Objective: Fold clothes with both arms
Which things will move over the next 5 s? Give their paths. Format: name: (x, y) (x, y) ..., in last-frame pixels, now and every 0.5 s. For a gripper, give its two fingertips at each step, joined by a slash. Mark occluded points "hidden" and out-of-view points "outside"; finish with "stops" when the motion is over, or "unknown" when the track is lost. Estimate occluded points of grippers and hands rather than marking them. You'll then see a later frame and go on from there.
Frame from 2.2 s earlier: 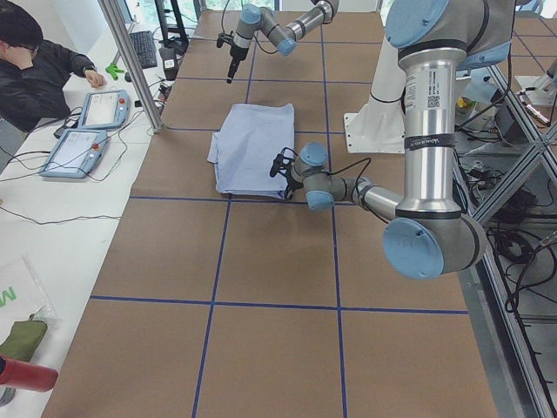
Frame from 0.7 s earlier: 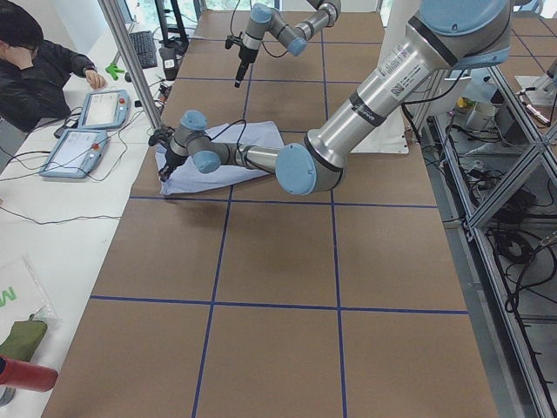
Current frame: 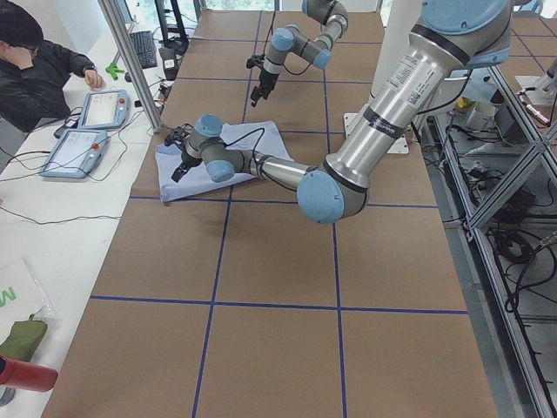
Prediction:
robot's left gripper: (176, 181)/(190, 167) (177, 180)/(191, 166) (178, 180)/(192, 167) (178, 182)/(192, 168) (178, 182)/(192, 168) (178, 182)/(192, 168) (179, 182)/(192, 168) (178, 182)/(192, 168) (183, 177)/(197, 163) (233, 166)/(243, 148) (279, 169)/(284, 149)
robot's right gripper: (254, 107)/(264, 100) (263, 121)/(274, 114) (259, 128)/(270, 122) (260, 131)/(270, 125) (260, 131)/(270, 124) (262, 132)/(272, 124) (264, 133)/(271, 128) (266, 132)/(268, 131) (265, 130)/(266, 129) stops

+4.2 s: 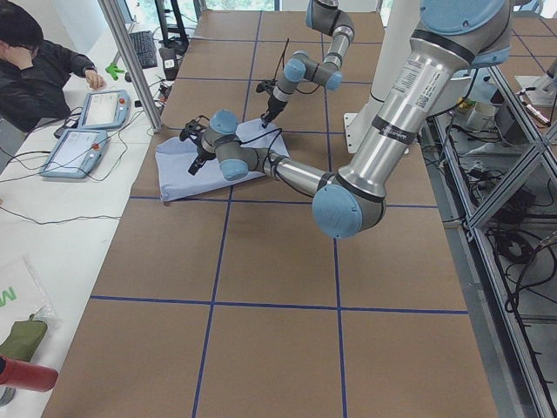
light blue shirt: (220, 160) (220, 160) (220, 160) (220, 160) (220, 160) (220, 159) (220, 159) (236, 150) (254, 140) (271, 130) (269, 131)
robot's left gripper: (193, 173)/(206, 157) (252, 165)/(260, 146) (285, 171)/(287, 151) (285, 171)/(284, 156) (287, 169)/(286, 155) (288, 166)/(287, 156) (289, 159)/(289, 159) (298, 133)/(298, 133) (312, 109)/(312, 108) (314, 104)/(314, 104) (284, 110)/(284, 110)
robot's right gripper: (264, 128)/(265, 128) (263, 127)/(264, 127) (263, 127)/(264, 127) (263, 127)/(263, 126) (262, 126)/(263, 126) (262, 126)/(262, 125) (262, 124)/(262, 124) (279, 103)/(280, 103) (313, 80)/(313, 80) (309, 77)/(309, 77) (280, 84)/(280, 84)

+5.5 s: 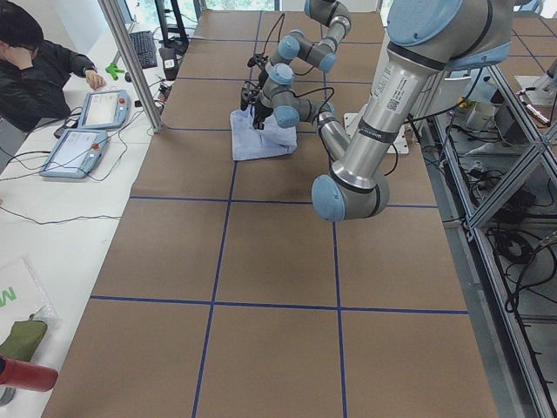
robot's left gripper: (253, 128)/(253, 128) (241, 141)/(241, 141) (230, 149)/(232, 143) (213, 154)/(223, 139) (187, 180)/(205, 166) (166, 234)/(192, 220) (190, 289)/(213, 267) (209, 320)/(228, 291) (233, 330)/(248, 299) (240, 313)/(253, 282) (244, 301)/(256, 270)
robot's right gripper: (252, 103)/(253, 102) (243, 112)/(244, 111) (237, 113)/(239, 111) (225, 102)/(232, 93) (230, 62)/(234, 53) (251, 19)/(250, 11) (280, 8)/(278, 0) (291, 8)/(290, 1) stops

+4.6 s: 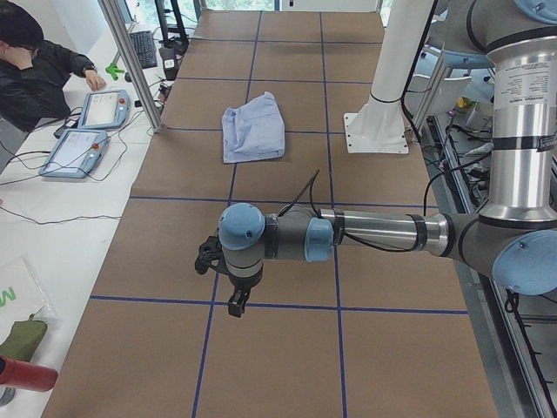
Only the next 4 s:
robot's left gripper: (241, 310)/(254, 279) (244, 301)/(256, 270) (247, 304)/(259, 273) (249, 306)/(261, 274) (251, 307)/(263, 275) stops

